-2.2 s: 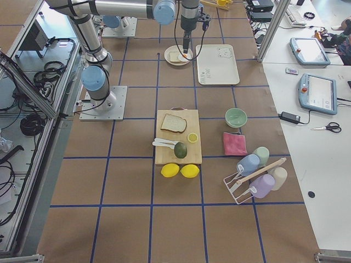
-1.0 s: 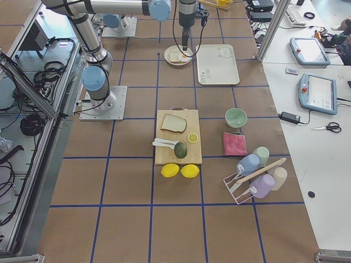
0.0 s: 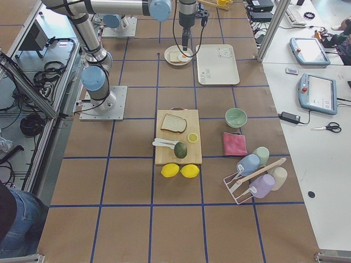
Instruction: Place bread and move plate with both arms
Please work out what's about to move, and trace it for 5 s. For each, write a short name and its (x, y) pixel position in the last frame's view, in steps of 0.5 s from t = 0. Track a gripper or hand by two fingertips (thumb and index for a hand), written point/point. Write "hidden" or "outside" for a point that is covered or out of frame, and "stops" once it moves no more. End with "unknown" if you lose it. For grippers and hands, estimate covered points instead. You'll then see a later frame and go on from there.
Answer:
robot's right gripper: (187, 39)/(185, 50) (187, 40)/(185, 50) (186, 41)/(184, 52) (190, 52)/(186, 64) (194, 75)/(188, 86) (193, 99)/(187, 109) (190, 111)/(184, 120) (188, 116)/(182, 123) (186, 117)/(181, 125) (183, 119)/(180, 124) (183, 120)/(181, 122)

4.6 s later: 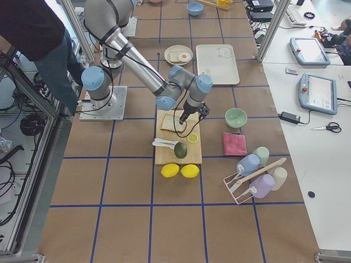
bread slice with brown crust: (174, 124) (174, 124) (175, 119) (179, 105) (183, 90) (181, 69) (179, 54) (177, 50) (178, 51) (179, 52) (180, 53)
robot's right gripper: (183, 120)/(180, 123) (182, 120)/(181, 122) (183, 117)/(183, 118) (185, 107)/(185, 108) (191, 84)/(191, 84) (190, 56)/(190, 57) (183, 41)/(183, 41) (182, 39)/(181, 40) (182, 41)/(182, 42) (184, 42)/(184, 43) (190, 34)/(187, 42)

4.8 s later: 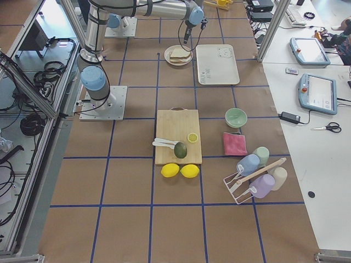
human hand on the right: outside outside outside outside (14, 25)/(17, 31) (18, 32)/(20, 37) (16, 36)/(19, 41) (12, 39)/(16, 43) (8, 42)/(13, 45) (9, 39)/(12, 42) (8, 39)/(12, 42)
robot's left gripper: outside outside outside (186, 1)/(188, 8) (183, 22)/(185, 29) (178, 32)/(179, 38) (177, 37)/(178, 43) (178, 39)/(179, 45) (178, 40)/(179, 46) (176, 43)/(178, 47) (177, 46)/(177, 47)
robot's right gripper: (187, 37)/(185, 43) (197, 34)/(195, 43) (202, 41)/(201, 52) (194, 38)/(194, 50) (191, 38)/(191, 49) (190, 39)/(189, 50) stops

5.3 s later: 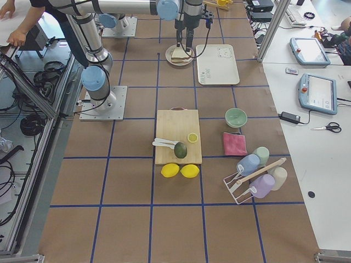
bread slice with brown crust: (181, 53) (184, 52) (192, 48) (204, 44) (216, 51) (218, 54) (218, 56) stops
round cream plate: (180, 55) (183, 53) (191, 50) (202, 46) (215, 52) (217, 55) (217, 57) stops
bread slice with fried egg: (180, 57) (183, 55) (191, 52) (203, 48) (215, 54) (217, 57) (217, 59) stops
robot's left gripper: (178, 45)/(178, 45) (180, 43)/(180, 43) (184, 40)/(184, 40) (198, 36)/(198, 36) (212, 41)/(212, 42) (215, 46)/(215, 46) (214, 47)/(214, 48) (212, 48)/(212, 49) (213, 42)/(214, 44) (210, 20)/(213, 25) outside/(199, 0)

